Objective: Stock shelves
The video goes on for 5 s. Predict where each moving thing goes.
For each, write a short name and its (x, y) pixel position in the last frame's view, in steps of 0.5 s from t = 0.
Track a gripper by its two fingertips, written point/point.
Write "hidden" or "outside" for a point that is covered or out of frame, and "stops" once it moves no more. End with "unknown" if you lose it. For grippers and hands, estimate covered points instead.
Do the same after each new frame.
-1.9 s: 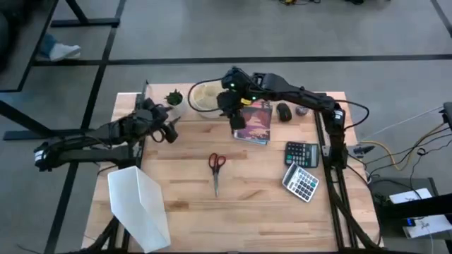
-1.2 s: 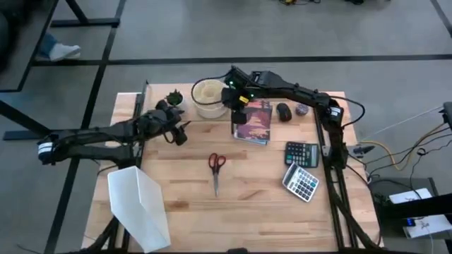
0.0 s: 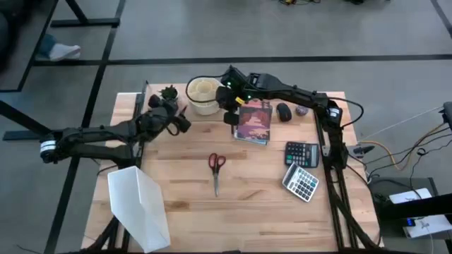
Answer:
succulent in white pot: (171, 99) (171, 99) (168, 98) (165, 98) stops
left gripper: (177, 98)/(187, 105) (181, 95)/(192, 102) (175, 93)/(186, 98) (170, 92)/(181, 94) (167, 91)/(177, 92) (163, 92)/(174, 94) (176, 95)/(185, 102) (187, 109)/(193, 120) (193, 124)/(198, 136) (196, 131)/(202, 142) (198, 133)/(203, 144)
right gripper: (218, 95)/(221, 99) (220, 95)/(222, 100) (220, 96)/(223, 101) (220, 96)/(223, 101) (220, 96)/(223, 101) (222, 96)/(225, 101) (232, 99)/(235, 106) (248, 107)/(252, 115) (262, 108)/(268, 118) (272, 107)/(285, 113) (276, 111)/(294, 111)

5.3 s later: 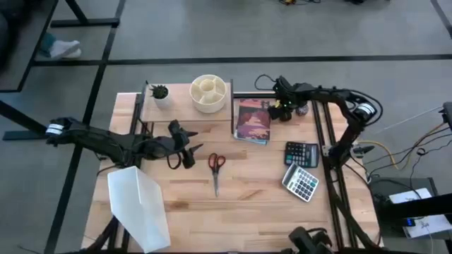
black computer mouse: (284, 112) (285, 113) (286, 113) (282, 116) (278, 121) hidden hidden hidden hidden hidden hidden
left gripper: (198, 133)/(203, 144) (198, 133)/(203, 144) (198, 133)/(203, 144) (197, 132)/(202, 143) (192, 127)/(197, 138) (188, 122)/(194, 132) stops
right gripper: (275, 114)/(295, 111) (277, 114)/(294, 111) (278, 114)/(293, 111) (276, 118)/(289, 113) (263, 138)/(271, 127) (237, 158)/(241, 144) (211, 161)/(213, 148) (199, 160)/(200, 147) (199, 159)/(199, 145) (202, 157)/(202, 144) (202, 157)/(201, 143)

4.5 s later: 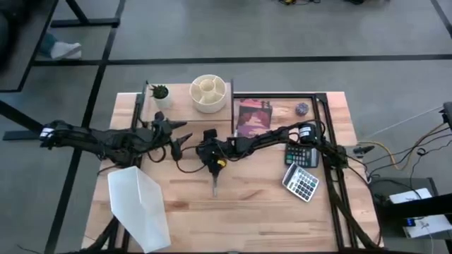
black computer mouse: hidden hidden hidden (206, 145) (207, 133) stops
right gripper: (202, 157)/(202, 144) (202, 157)/(201, 143) (203, 155)/(200, 142) (204, 151)/(200, 139) (207, 140)/(202, 128) (208, 140)/(201, 128) (210, 152)/(207, 141) (215, 154)/(214, 143) (221, 149)/(220, 139) (226, 145)/(226, 134) (247, 132)/(247, 121)

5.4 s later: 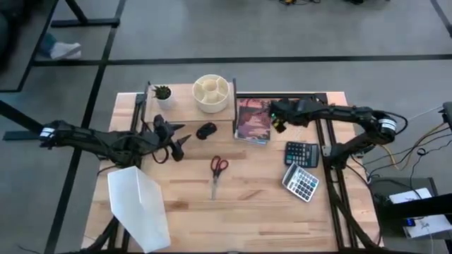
left gripper: (186, 125)/(191, 134) (187, 127)/(193, 137) (187, 130)/(193, 140) (186, 133)/(191, 143) (187, 133)/(192, 144) (188, 132)/(193, 143) (189, 132)/(194, 143) (188, 132)/(193, 143) (187, 132)/(192, 142) (185, 128)/(190, 139) (182, 126)/(187, 138)
right gripper: (271, 118)/(270, 107) (284, 116)/(285, 103) (291, 116)/(292, 102) (296, 116)/(298, 101) (298, 117)/(302, 101) (298, 117)/(303, 102) (298, 116)/(303, 103) (295, 114)/(299, 102) (284, 112)/(287, 100) (261, 112)/(264, 101) (226, 117)/(229, 106)

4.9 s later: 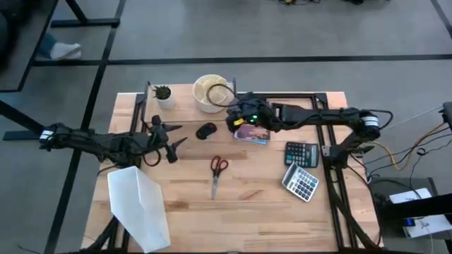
small round purple speckled item: hidden (201, 116) (192, 117) (183, 118) stops
left gripper: (182, 126)/(187, 138) (180, 126)/(185, 138) (178, 125)/(183, 135) (177, 123)/(181, 133) (177, 122)/(181, 130) (178, 120)/(184, 127) stops
right gripper: (233, 116)/(235, 104) (200, 121)/(203, 110) (191, 123)/(193, 111) (181, 124)/(184, 113) stops

